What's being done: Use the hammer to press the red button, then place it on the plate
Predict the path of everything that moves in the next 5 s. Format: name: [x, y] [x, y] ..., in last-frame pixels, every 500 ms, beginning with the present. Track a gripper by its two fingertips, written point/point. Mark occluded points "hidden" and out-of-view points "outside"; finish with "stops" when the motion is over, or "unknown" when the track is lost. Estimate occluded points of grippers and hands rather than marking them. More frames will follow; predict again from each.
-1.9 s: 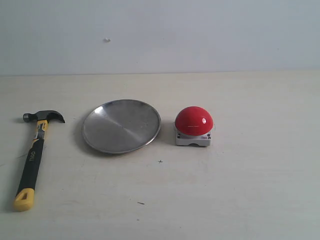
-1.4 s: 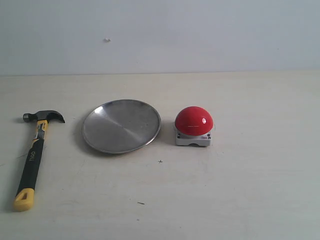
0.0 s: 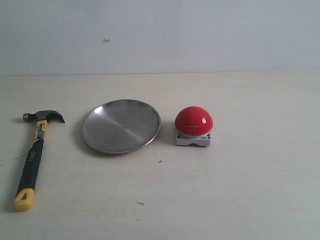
robot's left gripper: outside [31, 103]/[38, 101] [25, 65]/[31, 64] [20, 86]/[26, 86] [31, 91]/[50, 89] [40, 106]/[60, 104] [21, 125]/[42, 123] [29, 128]/[48, 125] [32, 128]/[51, 124] [30, 130]/[49, 127] [30, 131]/[49, 128]

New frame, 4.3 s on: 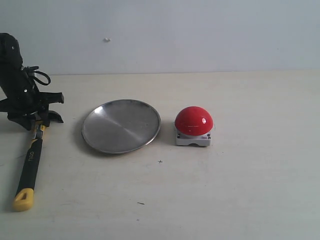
black and yellow claw hammer: [32, 159] [30, 160] [28, 161] [23, 151] [17, 135] [15, 129] [14, 129] [15, 128] [17, 125] [18, 125] [14, 130]
robot's left gripper: [29, 128]/[48, 125] [30, 130]/[49, 127] [31, 131]/[45, 129] [22, 111]/[37, 110] [13, 98]/[28, 97] [12, 86]/[27, 85] [12, 86]/[27, 86] [14, 86]/[28, 85] [16, 84]/[31, 84] [18, 84]/[32, 84] [16, 92]/[31, 91]

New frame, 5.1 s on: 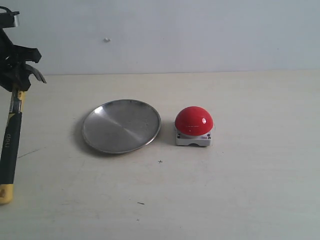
black and yellow claw hammer: [13, 131] [3, 134] [3, 134] [11, 137] [17, 128] [23, 119] [30, 110] [30, 110] [31, 110] [31, 110] [33, 116]
robot's left gripper: [13, 89]/[27, 88] [1, 89]/[16, 89] [2, 89]/[17, 89] [8, 92]/[23, 91] [14, 78]/[28, 77] [13, 71]/[28, 71] [18, 71]/[32, 69] [18, 71]/[32, 69] [20, 70]/[34, 69] [20, 70]/[34, 69] [25, 83]/[39, 81]
robot's right gripper: outside outside outside outside [251, 136]/[251, 136] [186, 134]/[186, 134] [115, 133]/[115, 133] [78, 132]/[90, 126] [33, 139]/[54, 129] [31, 151]/[53, 141] [32, 151]/[57, 142]

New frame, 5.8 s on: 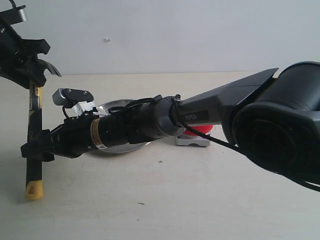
black and yellow claw hammer: [35, 127] [39, 126] [42, 125] [40, 124] [36, 125] [34, 126] [33, 132] [25, 128] [34, 102] [100, 91] [215, 116]
robot's left gripper: [30, 85]/[43, 83] [35, 84]/[48, 81] [35, 83]/[48, 81] [35, 83]/[48, 80] [34, 83]/[47, 81] [21, 82]/[42, 81] outside/[14, 74] outside outside outside outside
robot's right gripper: [22, 153]/[48, 148] [15, 160]/[39, 159] [9, 158]/[34, 158] [16, 157]/[30, 157] [16, 158]/[26, 158] [16, 156]/[26, 157] [22, 163]/[32, 162] [23, 158]/[34, 156] [27, 128]/[40, 126] [124, 99]/[137, 96] [226, 145]/[239, 143]

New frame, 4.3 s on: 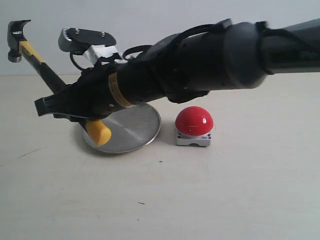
black and yellow claw hammer: [54, 82] [169, 106] [246, 124] [266, 133] [271, 136] [256, 130] [240, 124] [230, 118] [223, 111] [190, 104] [157, 96]
robot's right gripper: [50, 111]/[64, 108] [216, 124]/[229, 123] [235, 147]/[248, 145] [277, 151]/[292, 147] [251, 152]/[265, 150] [232, 152]/[245, 149] [227, 152]/[240, 150] [221, 111]/[235, 109] [227, 158]/[239, 154] [203, 87]/[216, 88] [129, 103]/[138, 108]

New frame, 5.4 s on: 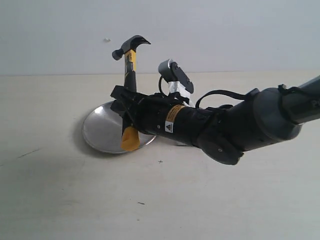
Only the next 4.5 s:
black and yellow claw hammer: [130, 90] [125, 107] [121, 125] [115, 113] [118, 121] [119, 125] stops
robot's right gripper: [112, 106]/[121, 111] [98, 125]/[107, 130] [107, 137]/[116, 142] [100, 124]/[109, 130] [104, 135]/[113, 140] [104, 135]/[115, 141] [99, 132]/[121, 145] [103, 125]/[127, 138] [132, 109]/[133, 109] [183, 140]/[184, 140]

